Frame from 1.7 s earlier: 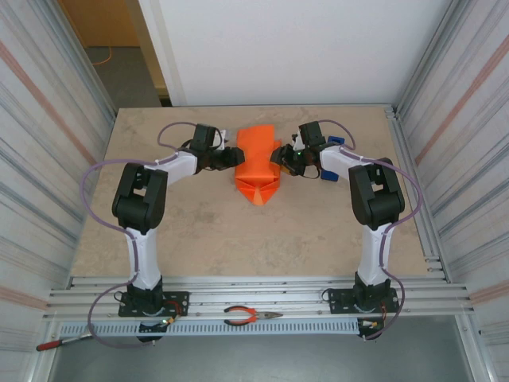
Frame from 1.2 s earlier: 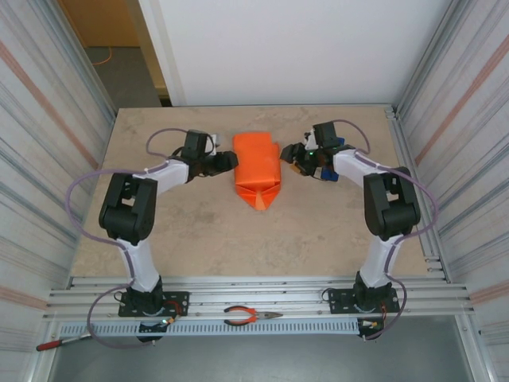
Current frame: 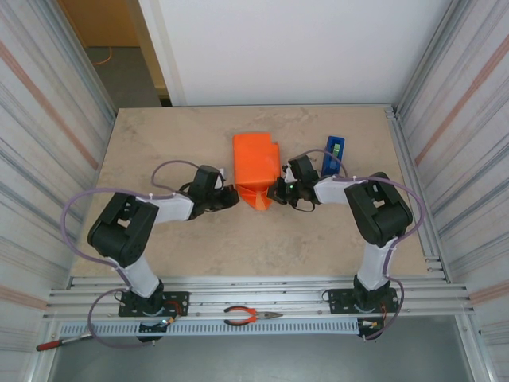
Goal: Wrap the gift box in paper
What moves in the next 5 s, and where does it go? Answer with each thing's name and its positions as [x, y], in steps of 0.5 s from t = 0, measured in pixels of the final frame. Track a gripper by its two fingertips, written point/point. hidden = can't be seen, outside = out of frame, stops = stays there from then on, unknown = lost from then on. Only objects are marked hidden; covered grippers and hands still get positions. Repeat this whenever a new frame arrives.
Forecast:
robot's left gripper: [238, 197]/[238, 197] [241, 191]/[242, 191] [240, 190]/[240, 190] [222, 161]/[228, 159] [230, 168]/[238, 165] [236, 171]/[244, 169] [230, 171]/[240, 169] [223, 164]/[237, 164] [223, 167]/[238, 167] stops
robot's right gripper: [267, 195]/[267, 195] [266, 196]/[267, 197] [269, 194]/[269, 194] [291, 168]/[292, 168] [286, 168]/[287, 168] [280, 163]/[281, 163] [286, 161]/[291, 166] [286, 187]/[295, 192] [273, 201]/[281, 204] stops

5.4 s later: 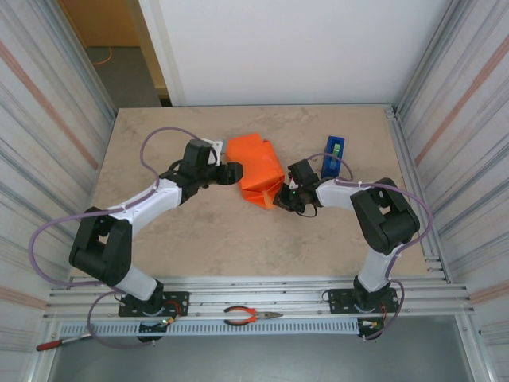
robot's left gripper: [226, 169]/[241, 170] [228, 173]/[242, 174] [235, 201]/[247, 204] [254, 215]/[259, 217] [263, 209]/[267, 210] [259, 197]/[263, 198] [259, 195]/[263, 196] [253, 181]/[259, 183] [244, 167]/[257, 175] [247, 178]/[259, 193] [245, 177]/[257, 193]
robot's right gripper: [275, 202]/[277, 203] [276, 200]/[277, 200] [274, 195]/[274, 196] [272, 194]/[273, 194] [271, 193]/[272, 193] [282, 187]/[285, 190] [272, 202]/[272, 202] [266, 192]/[266, 192] stops

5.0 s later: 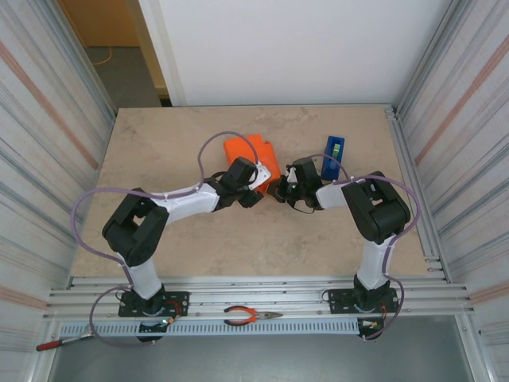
robot's right gripper: [266, 190]/[266, 191] [266, 190]/[266, 190] [266, 190]/[266, 190] [278, 180]/[283, 184] [340, 150]/[347, 160] [340, 153]/[343, 159] [335, 155]/[338, 161] [334, 157]/[336, 161] [334, 157]/[336, 161] [335, 159]/[335, 159] [335, 155]/[335, 156]

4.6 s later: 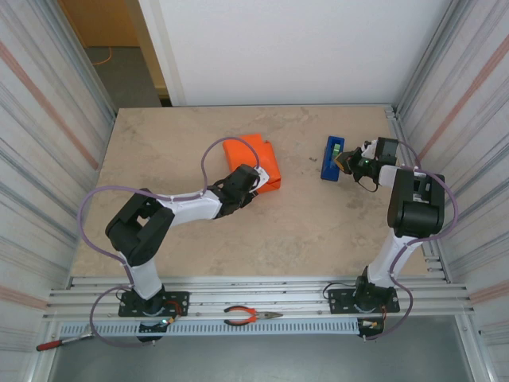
piece of clear tape: [333, 165] [332, 168] [331, 171] [331, 173] [330, 175] [329, 177] [328, 179] [326, 182] [323, 184] [313, 186] [290, 187]
robot's right gripper: [335, 159]/[335, 159] [334, 154]/[334, 154] [332, 164]/[332, 165] [332, 172]/[332, 172] [332, 176]/[332, 177] [331, 178]/[331, 178] [330, 176]/[330, 176] [329, 176]/[329, 177] [324, 185]/[324, 185] [313, 181]/[314, 182] [292, 183]/[293, 184]

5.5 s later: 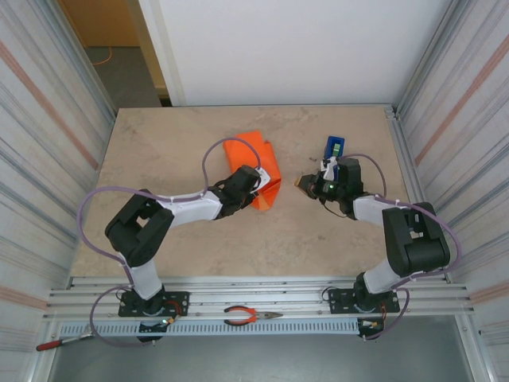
piece of clear tape: [295, 185] [298, 184] [299, 189] hidden hidden [288, 183] [267, 177] [262, 180] [274, 184] [285, 187] [275, 181]
robot's left gripper: [241, 177]/[250, 188] [242, 168]/[253, 181] [228, 157]/[248, 168] [217, 179]/[240, 184] [213, 180]/[238, 184] [211, 175]/[235, 178] [211, 168]/[236, 170] [217, 163]/[241, 164] [220, 165]/[243, 167] [219, 174]/[241, 176] [225, 165]/[247, 167]
robot's right gripper: [295, 182]/[296, 182] [297, 181]/[302, 185] [299, 185]/[306, 191] [292, 195]/[300, 200] [293, 188]/[300, 193] [286, 178]/[292, 183] [264, 173]/[269, 177] [259, 176]/[263, 181] [269, 176]/[273, 181] [283, 182]/[287, 187] [274, 177]/[278, 180]

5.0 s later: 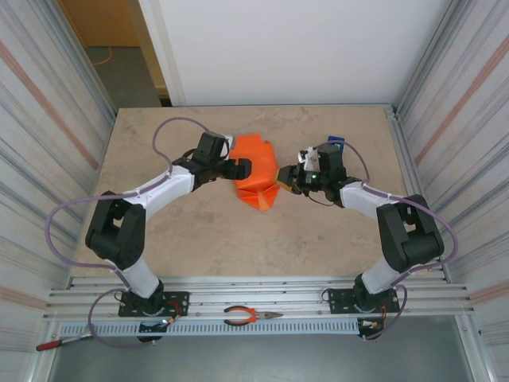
piece of clear tape: [275, 181] [272, 181] [275, 185] [271, 182] [266, 184] [265, 183] [265, 182] [265, 182] [265, 179] [265, 173] [265, 170]
robot's left gripper: [225, 165]/[247, 167] [226, 168]/[247, 170] [227, 180]/[246, 180] [234, 170]/[247, 167] [248, 163]/[256, 160] [258, 170]/[263, 167] [260, 169]/[263, 167] [260, 171]/[262, 170] [260, 170]/[261, 170] [260, 170]/[260, 170] [255, 164]/[255, 164]
robot's right gripper: [274, 177]/[277, 180] [272, 179]/[275, 182] [275, 181]/[278, 185] [273, 180]/[276, 184] [264, 179]/[267, 182] [263, 176]/[266, 179] [263, 176]/[266, 178] [263, 176]/[266, 178] [264, 174]/[268, 178] [268, 170]/[272, 175] [281, 176]/[286, 182]

